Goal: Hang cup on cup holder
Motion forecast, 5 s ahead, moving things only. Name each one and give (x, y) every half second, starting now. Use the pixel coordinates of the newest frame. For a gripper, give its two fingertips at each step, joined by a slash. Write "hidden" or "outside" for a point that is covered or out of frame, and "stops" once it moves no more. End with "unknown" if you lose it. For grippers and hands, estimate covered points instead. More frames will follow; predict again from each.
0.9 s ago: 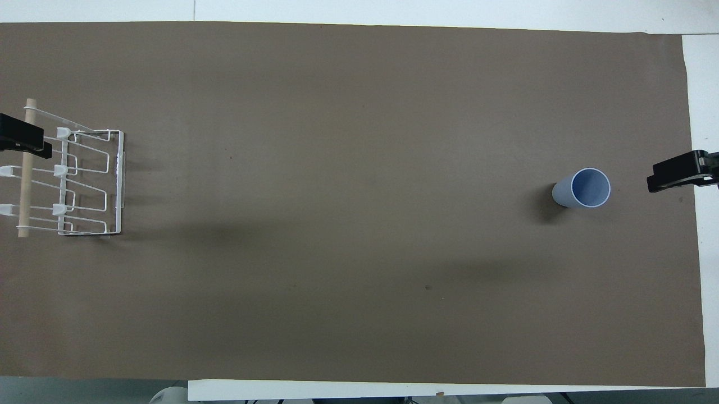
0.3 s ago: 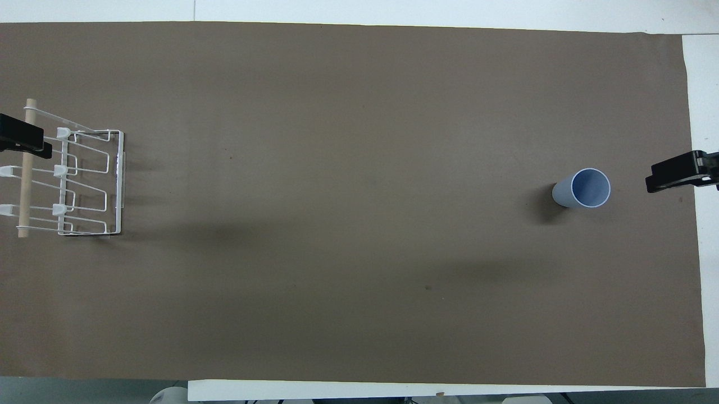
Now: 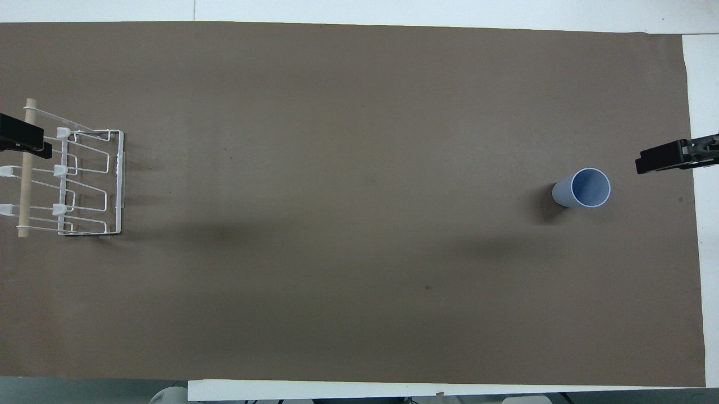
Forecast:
light blue cup: (582, 189) (582, 189) (582, 189) (581, 189) (573, 181) (500, 164) (343, 155) (276, 159) (248, 160) stops
robot's left gripper: (38, 150)/outside (38, 150)/outside (38, 150)/outside (38, 150)/outside (38, 150)/outside (39, 154)/outside (77, 137)/(21, 164) (141, 121)/(114, 177) (172, 124)/(162, 186) (207, 122)/(201, 183) (230, 131)/(224, 190)
robot's right gripper: (703, 159)/(642, 166) (644, 153)/(598, 161) (621, 169)/(580, 178) (611, 176)/(584, 184) (596, 178)/(594, 179) (517, 156)/(516, 157) (347, 165)/(346, 165) (262, 181)/(261, 179) stops

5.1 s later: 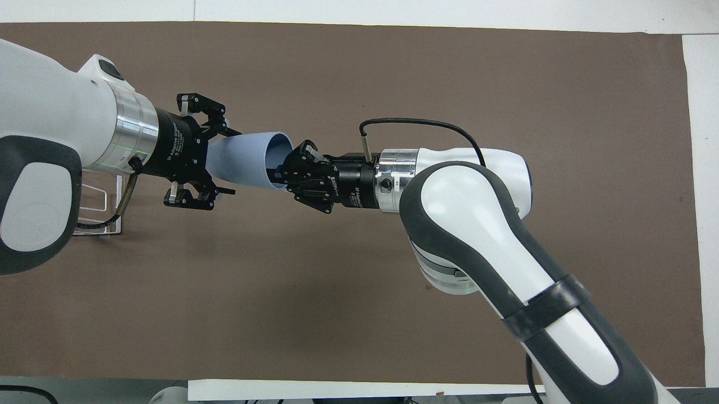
light blue cup: (249, 160) (250, 160) (223, 156) (171, 157) hidden (7, 104) (46, 116) hidden hidden (82, 139) (82, 139)
robot's left gripper: (233, 133)/(228, 187) (235, 136)/(232, 179) (204, 130)/(201, 173) (103, 128)/(93, 167) (13, 80)/outside (5, 82)/outside (34, 95)/(19, 128) (31, 85)/(13, 131) (18, 94)/outside outside (29, 166)/outside
robot's right gripper: (266, 180)/(265, 178) (268, 180)/(267, 177) (301, 180)/(278, 153) (417, 142)/(388, 120) (561, 137)/(518, 133) (692, 167)/(627, 166) outside/(652, 174) outside/(665, 178) outside/(674, 182) stops

